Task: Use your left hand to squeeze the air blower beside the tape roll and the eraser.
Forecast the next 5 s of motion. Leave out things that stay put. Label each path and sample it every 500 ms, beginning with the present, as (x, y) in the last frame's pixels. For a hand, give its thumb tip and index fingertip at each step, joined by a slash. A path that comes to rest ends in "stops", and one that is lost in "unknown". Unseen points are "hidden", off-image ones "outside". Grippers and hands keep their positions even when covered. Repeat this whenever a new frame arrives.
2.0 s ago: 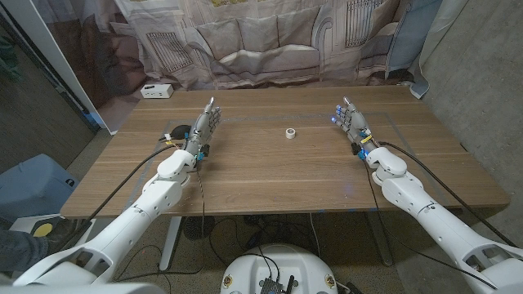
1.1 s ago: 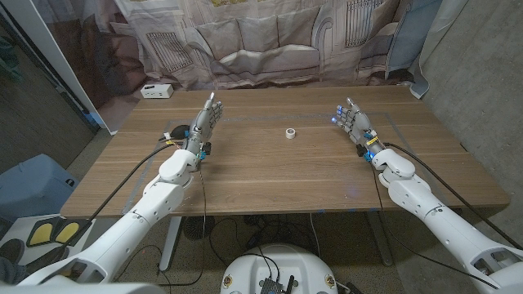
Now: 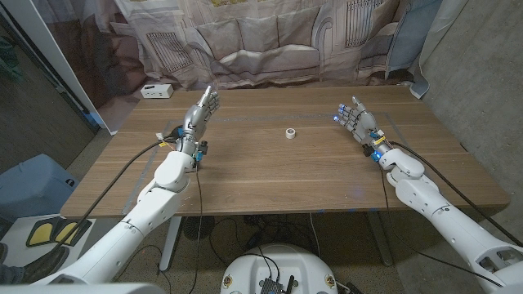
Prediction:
left robot hand: (210, 87)/(216, 93) (203, 85)/(205, 91) (195, 85)/(192, 90) (192, 85)/(185, 88) (190, 84)/(180, 85) (188, 84)/(175, 83) (187, 85)/(171, 82) (186, 90)/(167, 84) (183, 98)/(163, 88) (181, 104)/(160, 93) (182, 108)/(161, 95)

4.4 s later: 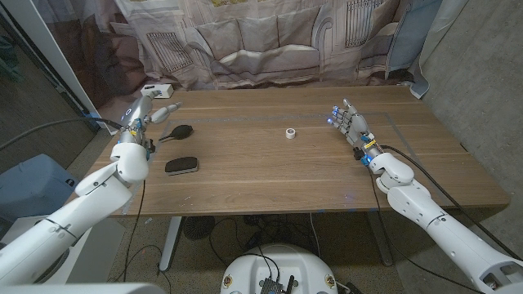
left robot hand: (181, 104)/(160, 92) (182, 107)/(161, 94) (182, 111)/(161, 97) (182, 114)/(162, 99) (183, 116)/(164, 101) (182, 118)/(165, 103) (180, 121)/(166, 105) (178, 124)/(167, 107) (178, 127)/(168, 108) (179, 129)/(172, 111) (181, 131)/(175, 113)

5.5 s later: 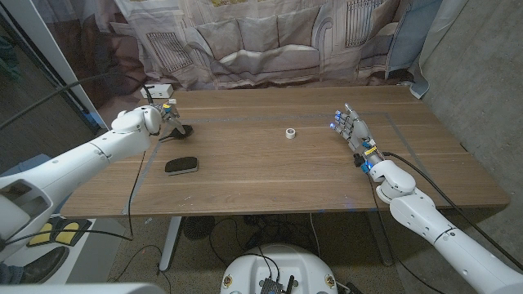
black rubber air blower: (179, 132) (179, 132) (179, 132) (179, 132) (178, 132) (178, 131) (177, 130) (177, 129) (174, 125) (173, 120) (172, 111)
left robot hand: (184, 133)/(179, 116) (186, 136)/(181, 120) (188, 136)/(184, 123) (187, 136)/(184, 123) (186, 135)/(184, 123) (186, 134)/(184, 123) (184, 134)/(183, 122) (183, 134)/(182, 121) (180, 130)/(180, 117) (179, 124)/(178, 111) (178, 116)/(177, 102)

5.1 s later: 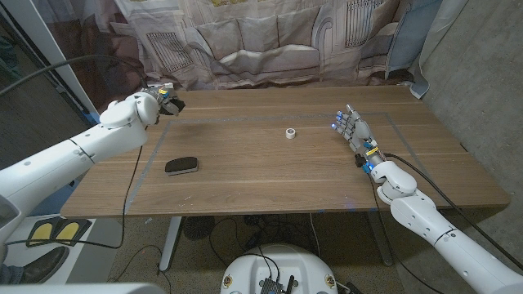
black rubber air blower: (172, 109) (171, 105) (173, 107) (175, 109) (178, 111) (178, 114) (180, 115) (182, 116) stops
left robot hand: (177, 114)/(177, 100) (177, 110)/(176, 96) (178, 111)/(178, 98) (180, 113)/(181, 100) (182, 114)/(183, 103) (183, 115)/(184, 106) (184, 116)/(186, 107) (185, 117)/(188, 108) (187, 117)/(189, 108) stops

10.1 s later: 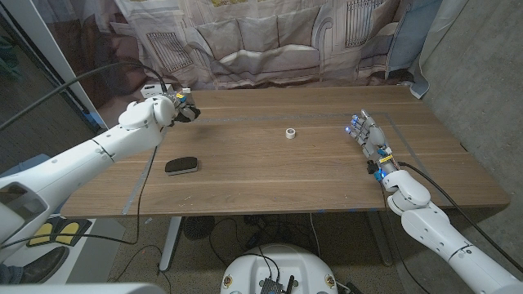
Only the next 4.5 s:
black rubber air blower: (187, 115) (185, 114) (184, 115) (184, 118) (185, 123) (185, 127) (184, 131) stops
left robot hand: (194, 120)/(194, 107) (193, 120)/(192, 106) (192, 121)/(191, 107) (192, 124)/(192, 110) (193, 128)/(193, 114) (194, 132)/(193, 119) (193, 135)/(193, 122) (193, 136)/(191, 124) (196, 137)/(194, 127) (197, 138)/(195, 127)

